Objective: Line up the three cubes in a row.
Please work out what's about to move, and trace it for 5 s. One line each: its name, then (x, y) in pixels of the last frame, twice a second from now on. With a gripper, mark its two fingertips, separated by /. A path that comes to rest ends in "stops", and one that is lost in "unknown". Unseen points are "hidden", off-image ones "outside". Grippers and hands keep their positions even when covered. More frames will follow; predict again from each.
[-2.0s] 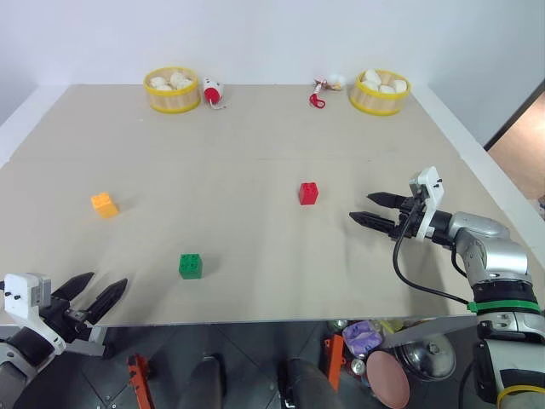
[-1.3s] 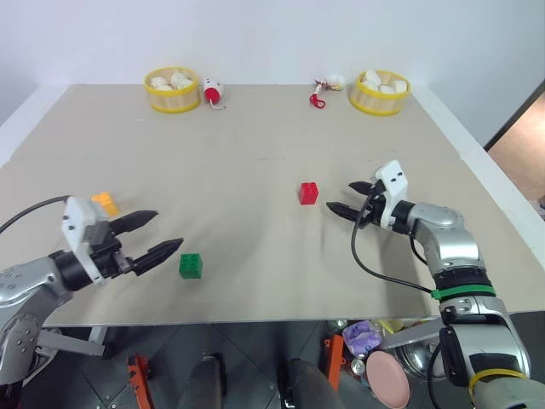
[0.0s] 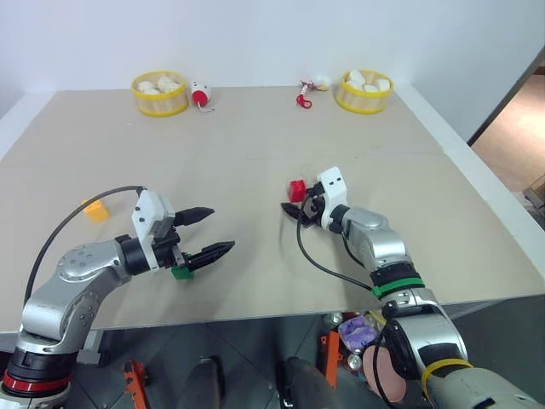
red cube: (296, 191) (296, 186) (300, 180) (295, 222) (287, 242) (297, 240) stops
left gripper: (215, 210)/(236, 242) (220, 215)/(240, 248) (216, 207)/(235, 240) (220, 217)/(227, 256) (214, 222)/(222, 262) (209, 222)/(218, 262) (210, 221)/(221, 260) (208, 222)/(220, 262) (169, 239)/(186, 273) (162, 250)/(179, 282) (166, 252)/(180, 286)
right gripper: (302, 189)/(280, 204) (300, 187)/(289, 195) (303, 182)/(293, 191) (298, 218)/(294, 236) (290, 237)/(288, 254) (301, 234)/(300, 252) (300, 227)/(299, 253) (301, 225)/(306, 257) (325, 165)/(322, 201) (308, 169)/(311, 207) (292, 195)/(303, 237)

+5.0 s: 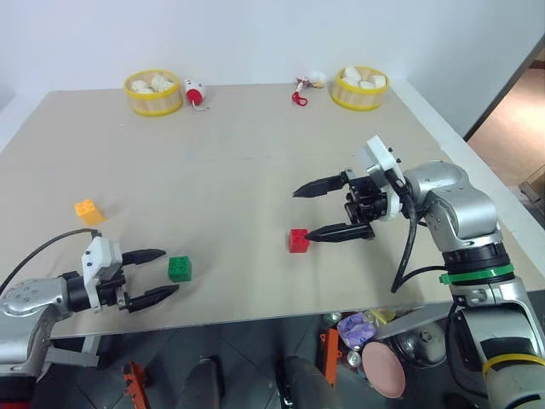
green cube: (180, 268) (180, 267) (188, 259) (215, 249) (240, 235) (246, 239) (251, 241) stops
left gripper: (166, 252)/(180, 286) (177, 254)/(187, 284) (184, 256)/(194, 271) (212, 246)/(221, 261) (238, 230)/(245, 246) (243, 235)/(250, 251) (244, 237)/(251, 253) (222, 235)/(228, 258) (201, 233)/(206, 263) (162, 223)/(176, 250) (101, 213)/(129, 224)
right gripper: (292, 195)/(303, 237) (295, 200)/(307, 244) (294, 200)/(306, 243) (297, 199)/(308, 242) (309, 200)/(317, 241) (315, 204)/(319, 243) (317, 205)/(320, 242) (316, 200)/(319, 235) (315, 194)/(319, 229) (304, 185)/(307, 222) (283, 174)/(282, 212)

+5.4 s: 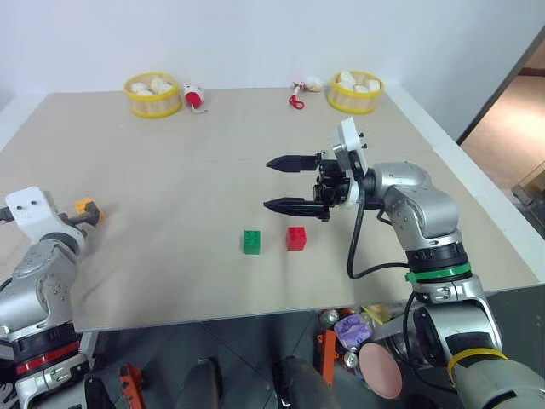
yellow cube: (89, 210) (90, 207) (92, 202) (94, 197) (170, 226) (211, 245) (209, 245) (202, 246) stops
left gripper: (53, 204)/(92, 204) (67, 204)/(100, 203) (78, 202)/(103, 201) (89, 199)/(105, 199) (166, 223)/(175, 236) (208, 240)/(214, 257) (206, 241)/(212, 258) (199, 242)/(206, 259) (198, 244)/(205, 261) (204, 236)/(205, 266) (173, 241)/(175, 274)
right gripper: (266, 164)/(262, 204) (269, 163)/(265, 201) (272, 160)/(268, 199) (276, 158)/(271, 196) (300, 188)/(303, 227) (309, 198)/(313, 239) (310, 199)/(313, 240) (309, 198)/(312, 238) (309, 197)/(312, 237) (310, 196)/(312, 235) (308, 188)/(311, 227)

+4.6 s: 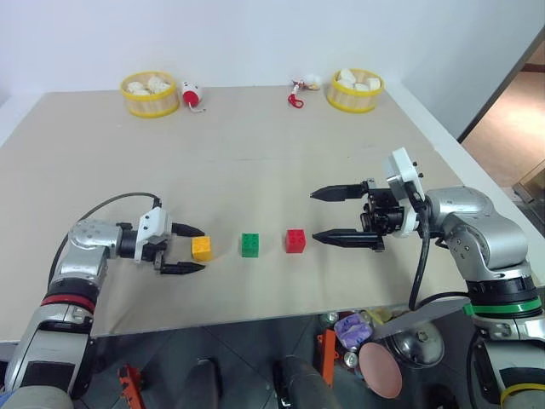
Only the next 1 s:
left gripper: (205, 234)/(205, 267) (164, 243)/(168, 275) (100, 230)/(133, 243)
right gripper: (310, 196)/(312, 235) (307, 186)/(311, 225) (349, 184)/(337, 209)

